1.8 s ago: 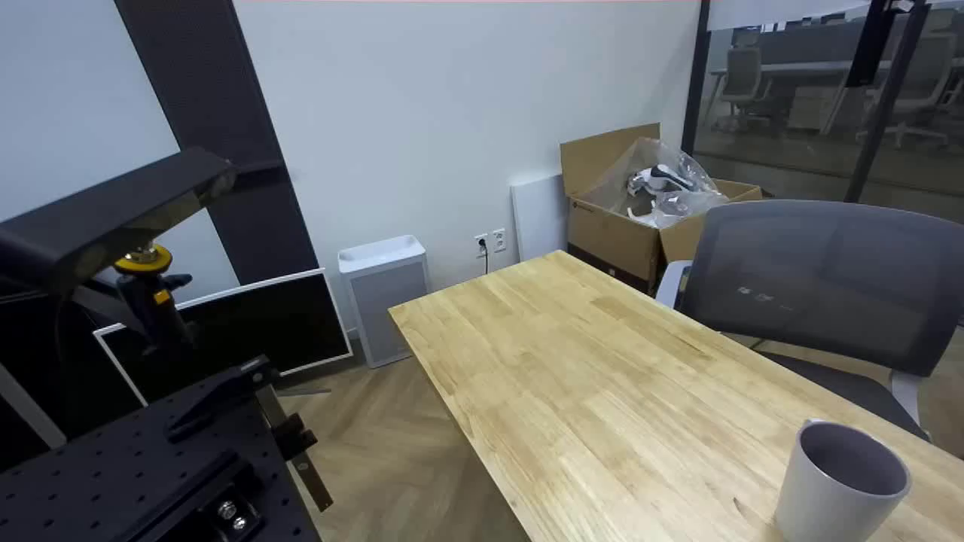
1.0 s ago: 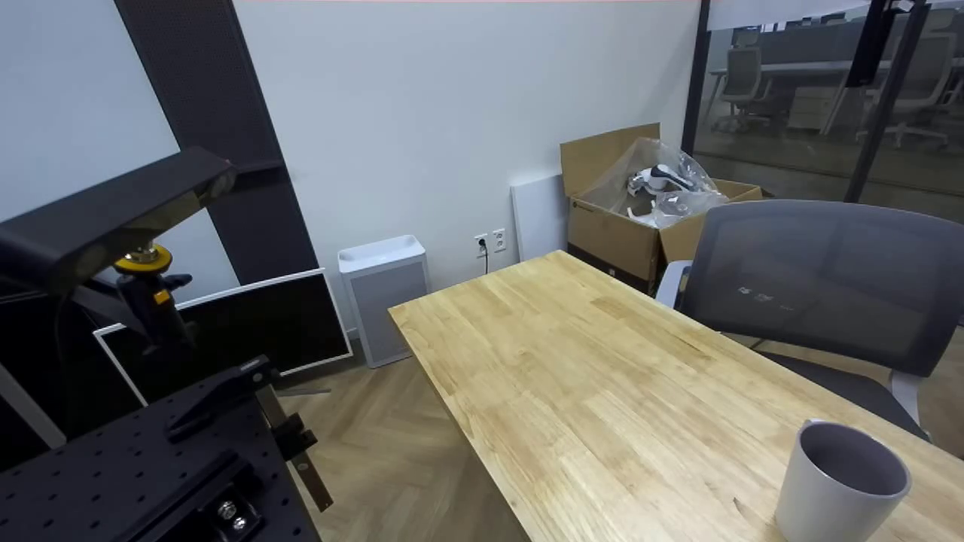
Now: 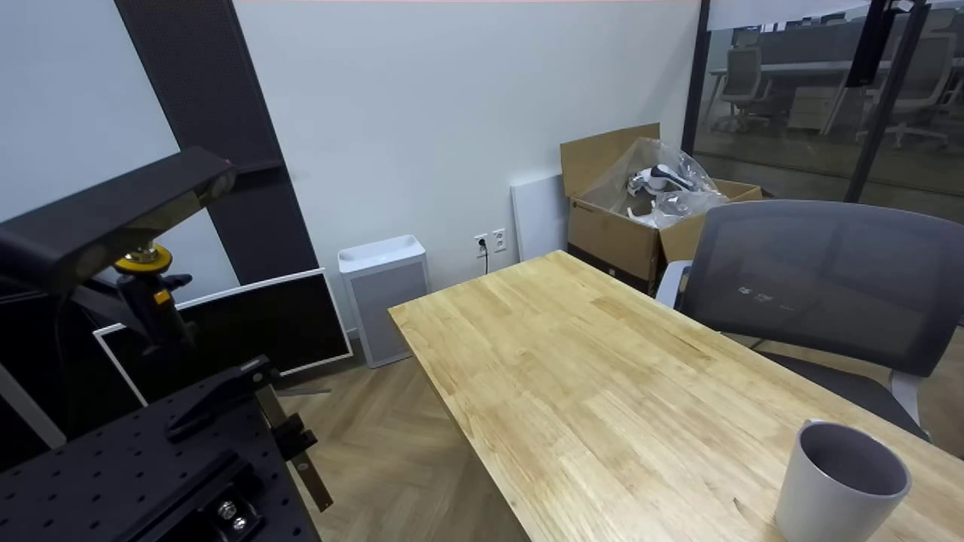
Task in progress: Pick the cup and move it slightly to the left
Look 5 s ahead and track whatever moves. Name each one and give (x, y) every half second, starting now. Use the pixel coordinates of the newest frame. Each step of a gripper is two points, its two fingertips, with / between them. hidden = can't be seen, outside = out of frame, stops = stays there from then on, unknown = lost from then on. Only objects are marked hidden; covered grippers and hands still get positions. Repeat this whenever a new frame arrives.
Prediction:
black two-finger gripper: outside (648, 47)/(922, 6) (671, 98)/(938, 89) (697, 149)/(955, 172) (741, 149)/(959, 176) (784, 149)/(962, 181) (808, 166)/(960, 202) (802, 210)/(950, 246) (797, 254)/(941, 291) (791, 288)/(934, 329) (786, 313)/(930, 359)

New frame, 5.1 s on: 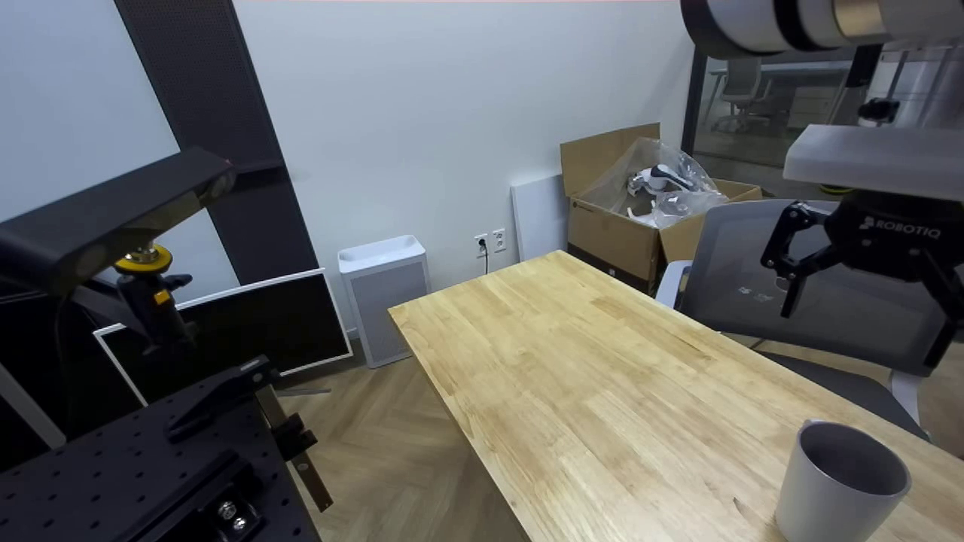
light gray cup: (841, 488) (841, 488) (841, 488) (841, 488) (841, 488) (841, 488) (841, 488) (841, 488) (848, 492) (862, 507) (871, 505)
black two-finger gripper: (785, 316)/(929, 363) (766, 351)/(903, 407) (761, 400)/(892, 458) (770, 405)/(899, 462) (755, 408)/(871, 461) (753, 418)/(866, 467) (746, 435)/(856, 486) (755, 458)/(849, 493) (786, 477)/(818, 483) (800, 484)/(825, 490) (809, 478)/(830, 485)

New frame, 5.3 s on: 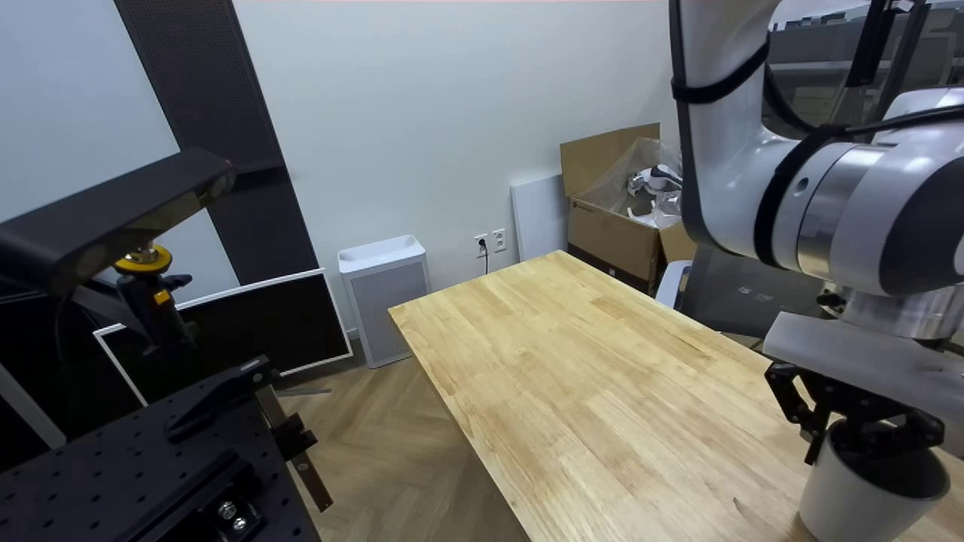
light gray cup: (871, 486) (856, 472) (837, 459) (809, 442) (779, 427) (757, 420) (745, 421) (748, 428) (754, 435) stops
black two-finger gripper: (809, 462)/(830, 470) (798, 448)/(817, 454) (780, 436)/(800, 442) (756, 421)/(776, 427) (731, 409)/(750, 414) (711, 403)/(729, 408) (700, 405)/(718, 410) (703, 413)/(721, 418) (707, 420)/(726, 424) (703, 418)/(748, 428) (688, 400)/(763, 419)

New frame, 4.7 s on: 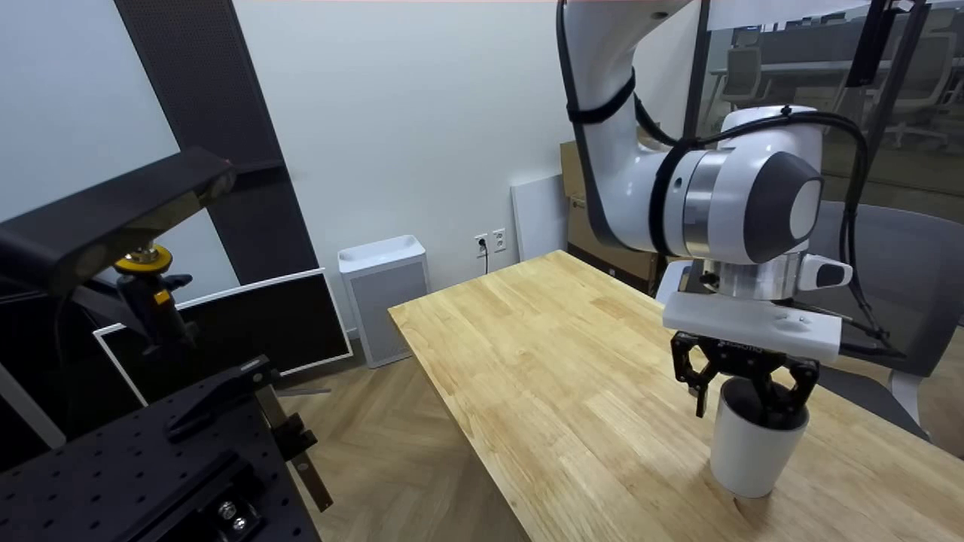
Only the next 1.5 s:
black two-finger gripper: (699, 416)/(764, 429) (678, 387)/(762, 411) (694, 348)/(784, 369) (720, 299)/(820, 312)

